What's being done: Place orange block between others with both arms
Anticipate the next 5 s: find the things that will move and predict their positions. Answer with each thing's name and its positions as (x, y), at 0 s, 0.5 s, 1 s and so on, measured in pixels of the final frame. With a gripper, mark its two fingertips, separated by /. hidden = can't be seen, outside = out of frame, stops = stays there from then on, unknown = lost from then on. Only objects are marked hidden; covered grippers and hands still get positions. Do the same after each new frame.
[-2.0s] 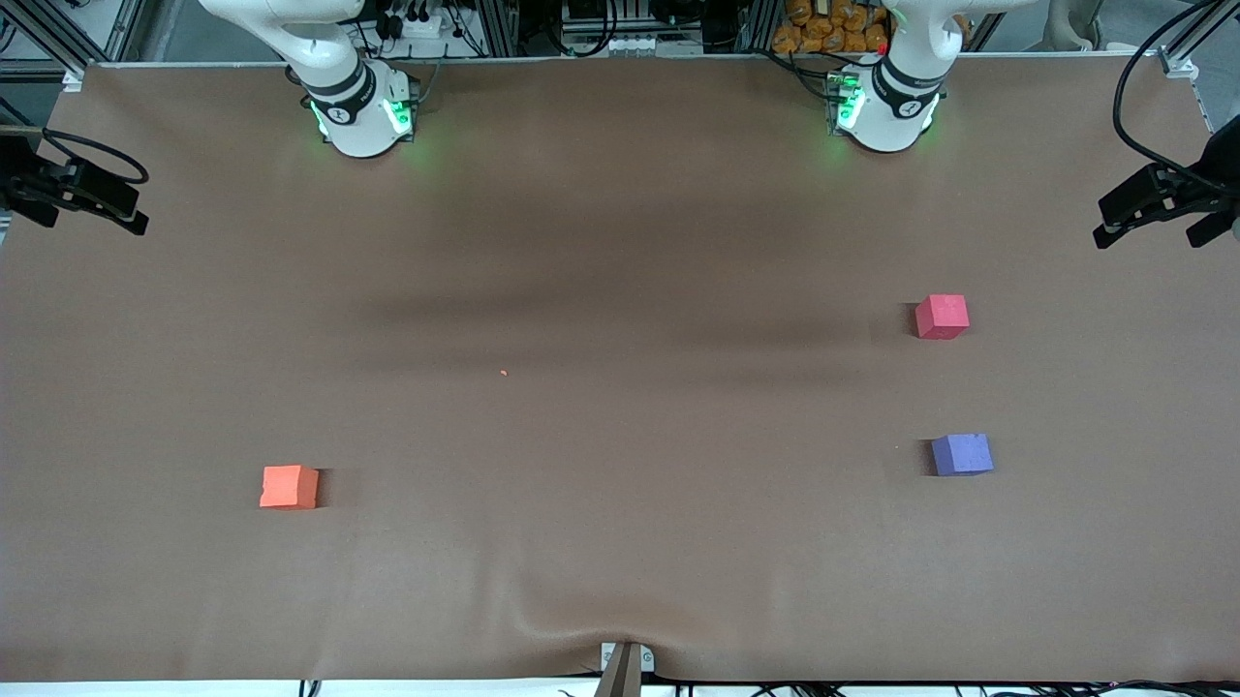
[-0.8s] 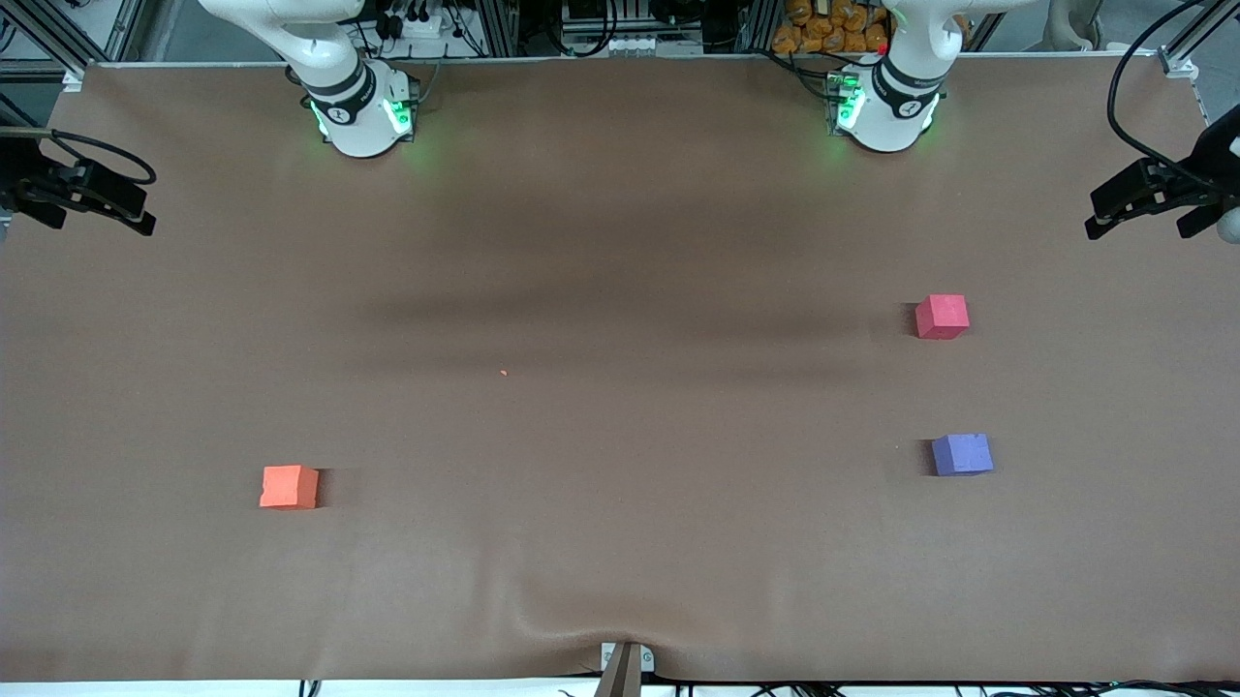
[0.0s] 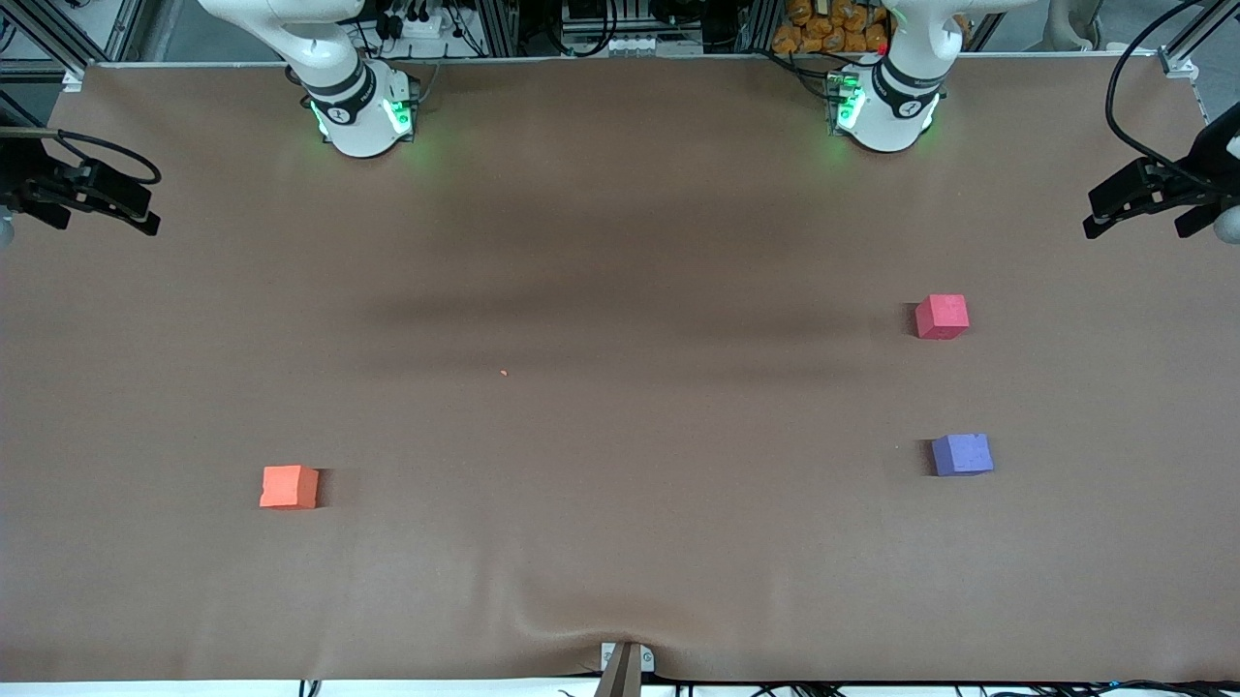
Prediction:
robot's left gripper: (1090, 232)/(1175, 229) (1076, 236)/(1161, 235) (1066, 239)/(1150, 239) (1071, 238)/(1156, 237) stops
robot's right gripper: (71, 222)/(154, 228) (76, 223)/(158, 227) (83, 221)/(164, 226) (135, 285)/(207, 291) (218, 360)/(282, 364) (220, 423)/(281, 429) (214, 466)/(270, 466) (268, 489)/(322, 489) (250, 492)/(305, 490) stops

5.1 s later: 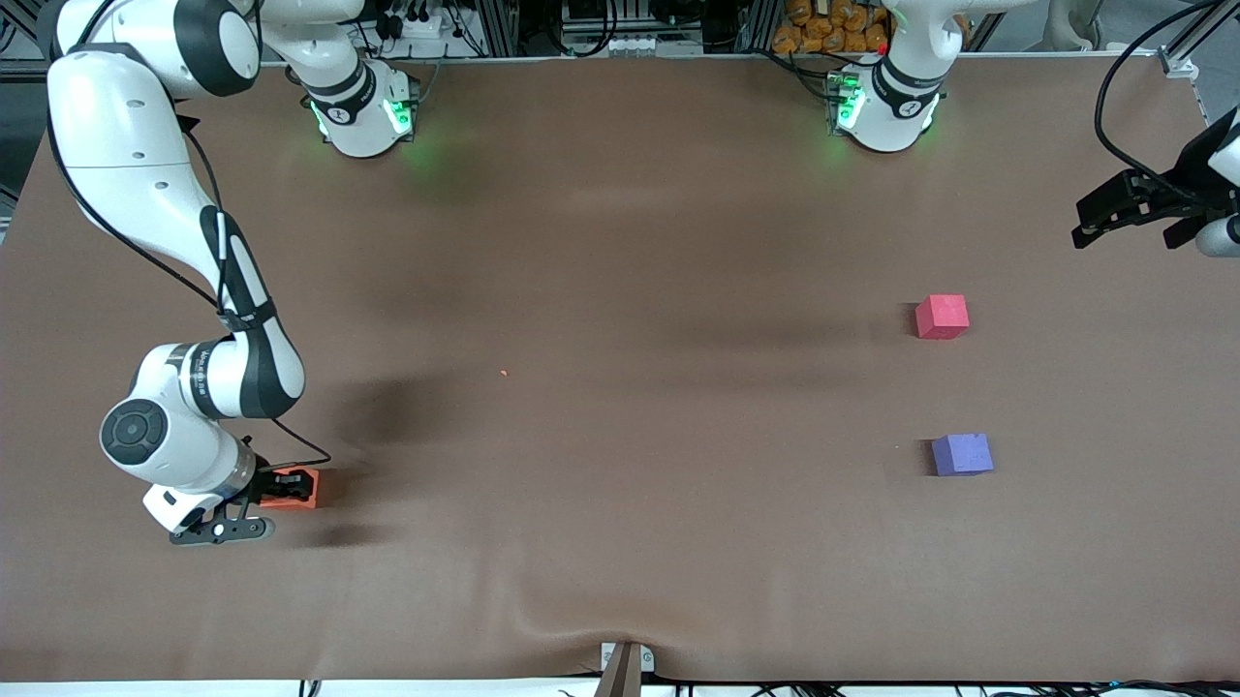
orange block: (289, 486) (300, 469) (379, 437) (510, 390) (601, 370) hidden (628, 366) stops
robot's left gripper: (1079, 242)/(1163, 241) (1079, 245)/(1163, 243) (1075, 248)/(1160, 247) (1074, 258)/(1158, 257) (1075, 261)/(1159, 260) (1071, 273)/(1154, 271) (1063, 279)/(1145, 278) (1021, 295)/(1100, 298) (949, 311)/(1024, 321) (848, 341)/(915, 347) (735, 347)/(799, 347)
robot's right gripper: (260, 499)/(302, 495) (275, 487)/(303, 486) (351, 445)/(379, 446) (492, 395)/(520, 395) (585, 373)/(612, 372) (609, 371)/(635, 370) (610, 372)/(637, 372) (597, 375)/(649, 377) (498, 396)/(554, 407) (257, 396)/(322, 401) (214, 367)/(280, 362)

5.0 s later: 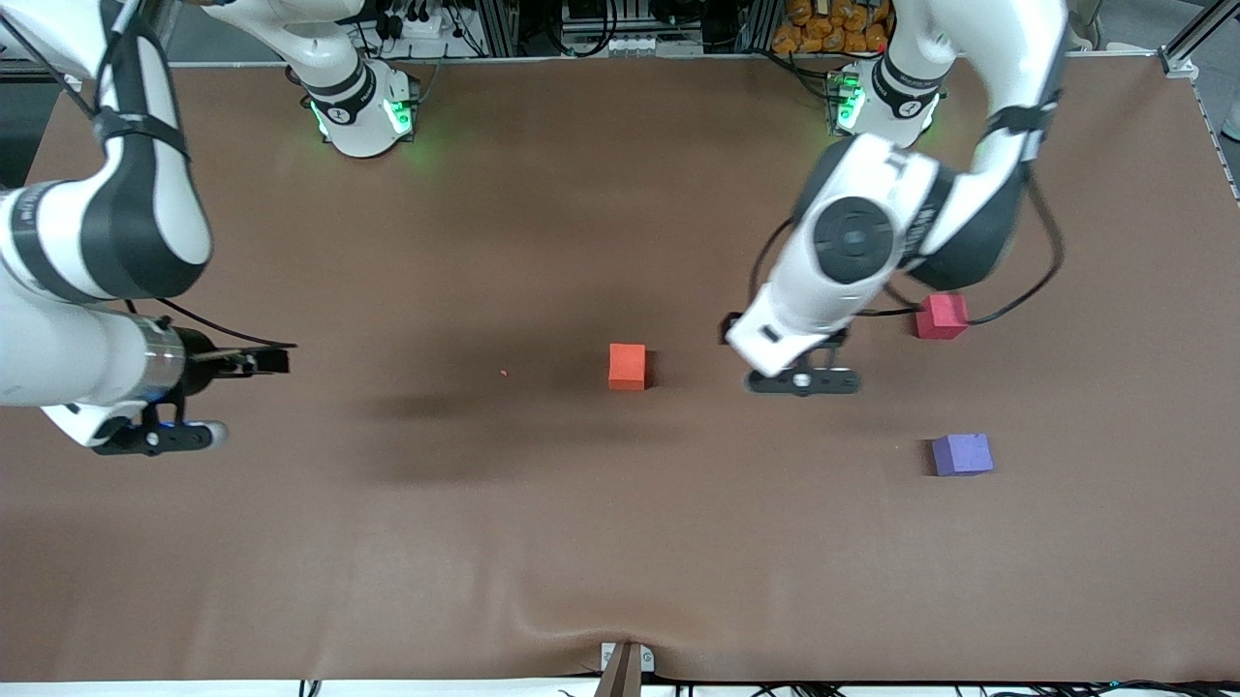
orange block: (628, 366) (628, 366) (628, 366) (628, 366) (628, 366) (628, 366) (628, 366) (653, 385) (710, 419) (770, 428) (849, 426)
robot's left gripper: (738, 346)/(802, 346) (659, 367)/(717, 364) (611, 367)/(665, 369) (599, 367)/(650, 370) (595, 364)/(645, 364) (602, 364)/(652, 362) (612, 365)/(644, 363) (632, 388)/(663, 385) (690, 414)/(723, 407) (748, 421)/(782, 413) (832, 419)/(869, 415)
robot's right gripper: (216, 368)/(282, 363) (191, 344)/(254, 338) (131, 311)/(195, 305) (107, 278)/(174, 273) (72, 247)/(143, 243) (60, 242)/(133, 238) (57, 242)/(129, 238) (73, 250)/(147, 243) stops

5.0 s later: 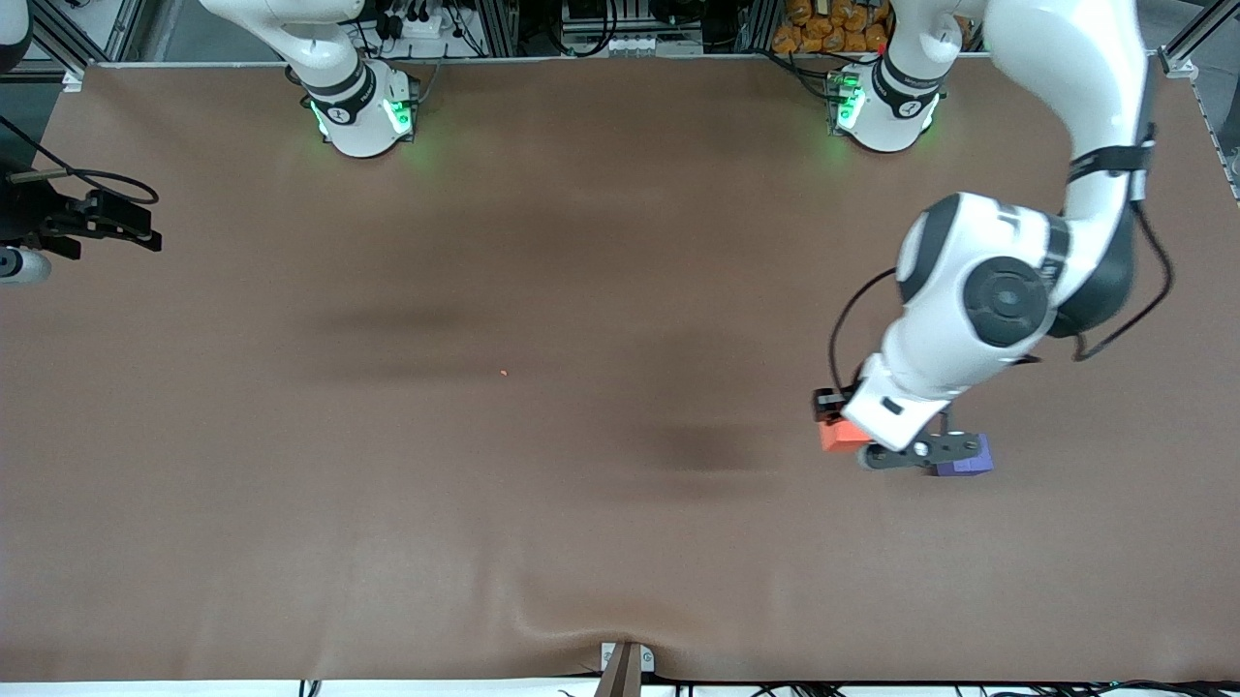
orange block: (847, 426) (920, 425) (975, 421) (970, 407) (964, 393) stops
robot's left gripper: (829, 419)/(865, 415) (913, 419)/(950, 420) (962, 417)/(997, 421) (941, 412)/(973, 416) (952, 383)/(983, 385) (943, 375)/(973, 377) (936, 378)/(965, 378) (937, 378)/(965, 377) (943, 391)/(986, 388) (967, 404)/(1024, 399) (971, 368)/(1041, 367)

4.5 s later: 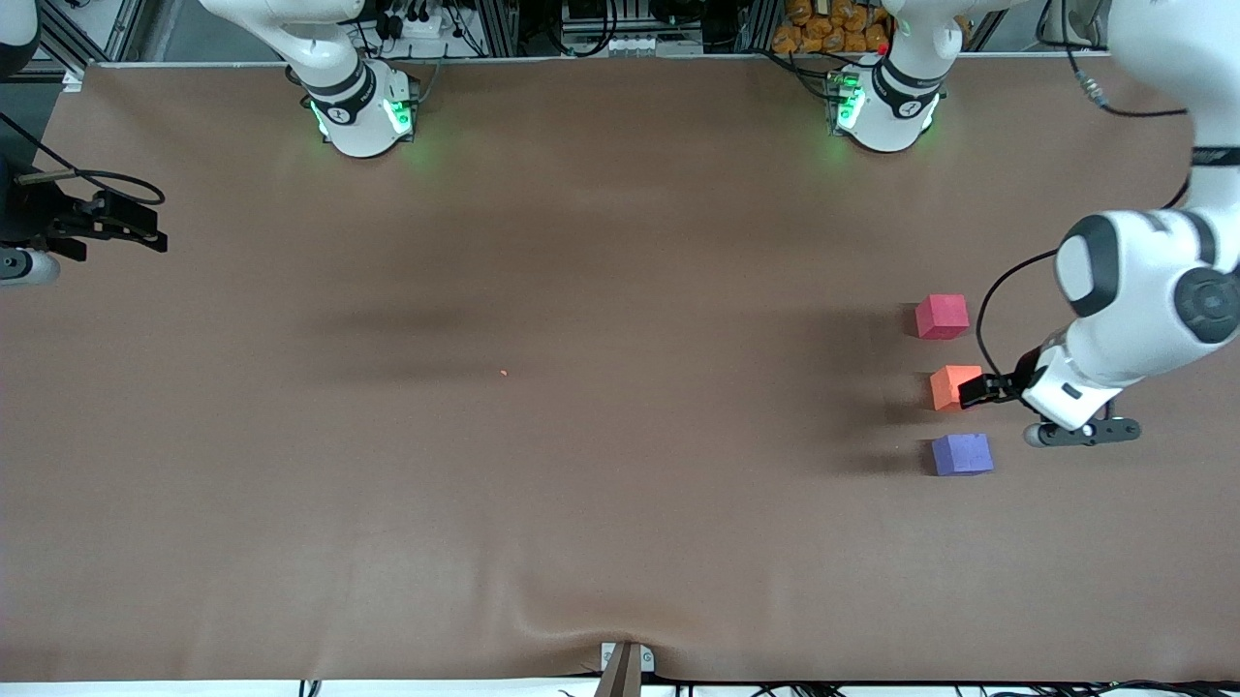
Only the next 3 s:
robot's left gripper: (966, 405)/(1022, 400) (970, 370)/(1039, 369) (982, 336)/(1059, 338) (1015, 289)/(1099, 289) (1029, 279)/(1115, 278) (1040, 256)/(1128, 254) (1066, 238)/(1156, 234)

